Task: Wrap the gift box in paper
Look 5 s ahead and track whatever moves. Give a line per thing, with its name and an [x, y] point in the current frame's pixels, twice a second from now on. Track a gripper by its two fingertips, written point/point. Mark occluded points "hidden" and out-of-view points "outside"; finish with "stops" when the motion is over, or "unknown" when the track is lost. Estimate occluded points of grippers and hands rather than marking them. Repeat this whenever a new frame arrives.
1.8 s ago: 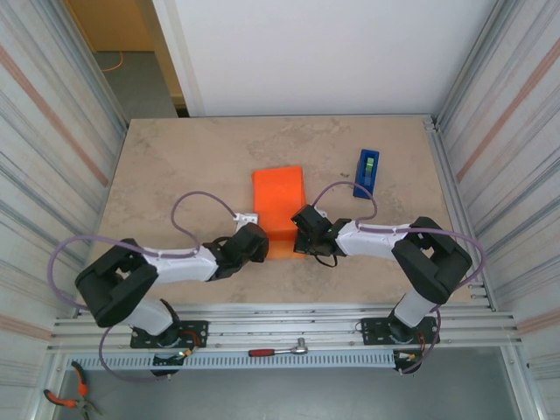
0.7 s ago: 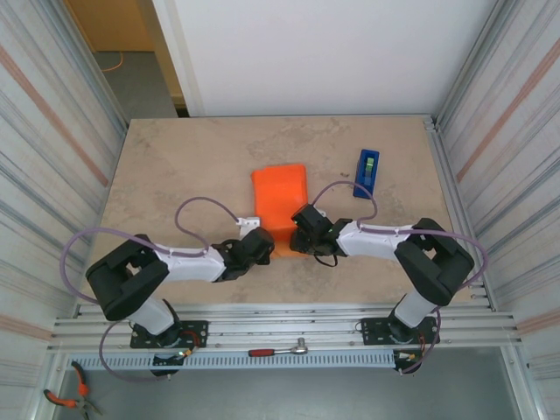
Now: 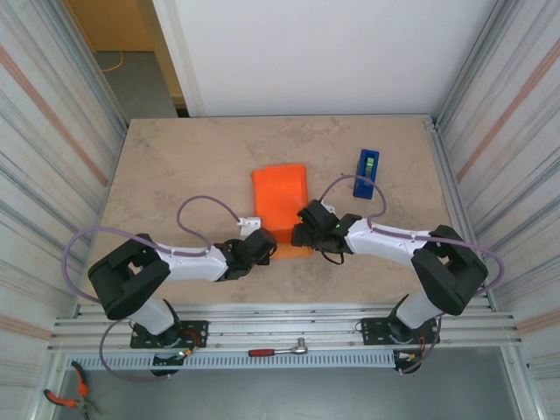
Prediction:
robot's left gripper: [257, 245]/[261, 245] [251, 240]/[268, 240] [252, 237]/[268, 238] [254, 237]/[270, 238] [254, 236]/[270, 237] [253, 233]/[269, 234] [252, 236]/[261, 236] [256, 240]/[257, 240] [257, 241]/[261, 241] [257, 240]/[261, 241] [252, 237]/[268, 238]
robot's right gripper: [299, 237]/[324, 240] [302, 235]/[322, 239] [302, 235]/[322, 239] [303, 234]/[313, 236] [306, 236]/[308, 236] [306, 236]/[307, 236] [303, 238]/[304, 238] [300, 238]/[308, 239] [297, 236]/[318, 239] stops

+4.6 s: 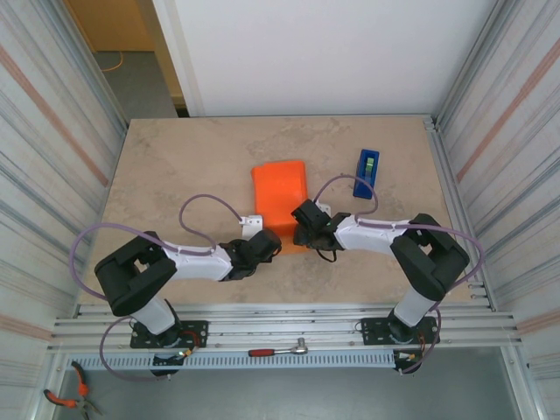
robot's left gripper: [257, 241]/[262, 241] [252, 237]/[269, 237] [261, 235]/[267, 235] [261, 235]/[267, 236] [262, 235]/[268, 236] [259, 235]/[271, 236] [251, 239]/[265, 238] [259, 242]/[264, 242] [259, 242]/[264, 242] [256, 238]/[268, 239] [244, 188]/[275, 198]
robot's right gripper: [301, 235]/[318, 238] [305, 233]/[318, 236] [303, 234]/[317, 236] [306, 233]/[317, 235] [300, 231]/[320, 234] [314, 239]/[314, 239] [310, 242]/[311, 242] [301, 237]/[325, 241] [304, 236]/[325, 238] [305, 233]/[324, 237] [308, 230]/[326, 233]

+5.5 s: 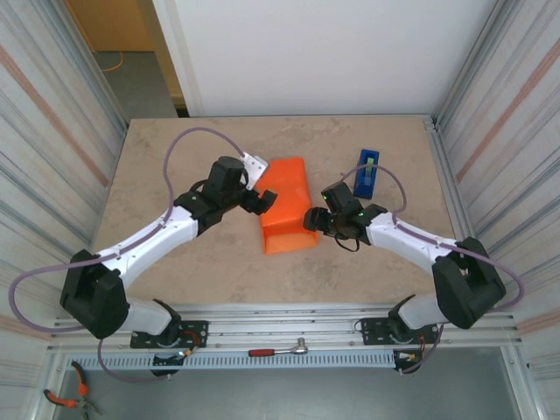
box wrapped in orange paper: [283, 204] [283, 204] [283, 204] [283, 204] [283, 204] [283, 204] [283, 204] [282, 204] [281, 203] [276, 201] [272, 199]
robot's left gripper: [245, 173]/[271, 192] [262, 201]/[279, 225] [262, 206]/[277, 231] [260, 201]/[275, 225] [260, 201]/[275, 225] [260, 201]/[275, 225] [261, 203]/[275, 227] [263, 207]/[276, 231] stops
robot's right gripper: [309, 221]/[328, 226] [323, 227]/[344, 235] [329, 232]/[347, 242] [317, 232]/[333, 240] [310, 233]/[321, 237] [306, 235]/[319, 239] [311, 238]/[313, 238] [310, 237]/[310, 237] [303, 232]/[304, 232] [294, 228]/[295, 229] [284, 228]/[289, 230]

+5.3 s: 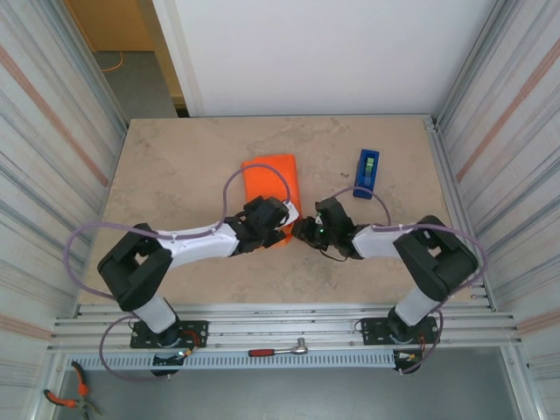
robot's left gripper: [262, 204]/[276, 228] [241, 177]/[263, 196] [242, 184]/[262, 203] [244, 184]/[263, 204] [246, 185]/[265, 204] [250, 186]/[268, 206] [237, 176]/[260, 191] [241, 186]/[264, 198] [249, 198]/[272, 209] [252, 199]/[275, 211] [253, 200]/[276, 212]
robot's right gripper: [292, 230]/[299, 233] [315, 231]/[316, 232] [312, 227]/[313, 227] [297, 226]/[297, 226] [294, 227]/[294, 227] [291, 230]/[292, 230] [304, 234]/[304, 234] [304, 231]/[305, 231] [302, 223]/[303, 224] [304, 225]/[304, 225] [292, 227]/[293, 227]

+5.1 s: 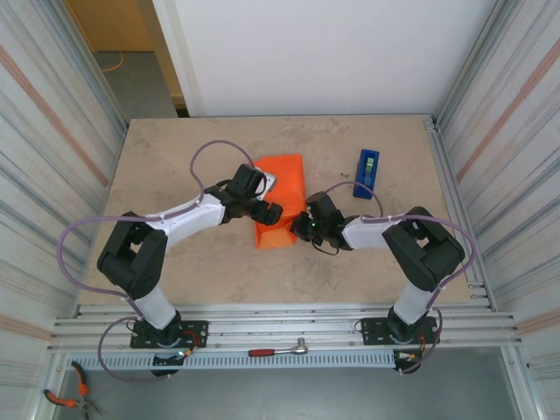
robot's left gripper: [254, 201]/[276, 212] [254, 201]/[277, 213] [256, 202]/[278, 214] [259, 204]/[281, 216] [253, 195]/[276, 206] [249, 191]/[272, 201] [250, 193]/[272, 204] [252, 194]/[275, 206] [242, 183]/[268, 190] [229, 232]/[249, 231] [250, 246]/[264, 247]
robot's right gripper: [292, 227]/[292, 227] [291, 230]/[291, 230] [291, 234]/[292, 234] [295, 238]/[295, 239] [315, 230]/[316, 230] [316, 236]/[316, 236] [299, 223]/[299, 224] [296, 227]/[296, 227] [297, 233]/[297, 233] stops

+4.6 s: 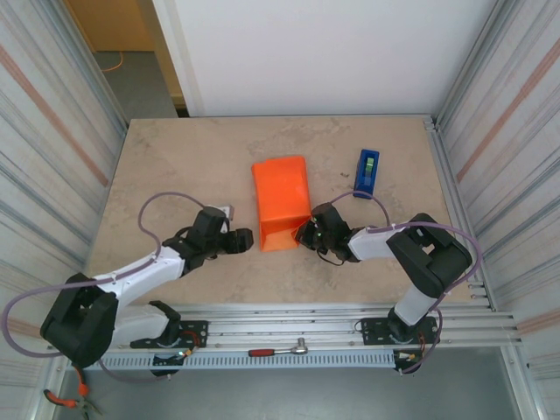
robot's left gripper: [232, 237]/[250, 236] [251, 246]/[266, 247] [257, 245]/[269, 246] [258, 245]/[266, 245] [265, 241]/[266, 241] [270, 235]/[271, 235] [274, 231]/[285, 231] [276, 235]/[287, 237] [258, 215]/[276, 218] [254, 239]/[256, 239] [269, 229]/[271, 229]
robot's right gripper: [297, 235]/[298, 235] [297, 235]/[298, 235] [297, 235]/[297, 235] [297, 235]/[297, 235] [297, 235]/[297, 235] [297, 235]/[297, 235] [297, 235]/[297, 235] [297, 235]/[298, 235] [299, 236]/[299, 237] [299, 235]/[299, 235] [314, 227]/[315, 227]

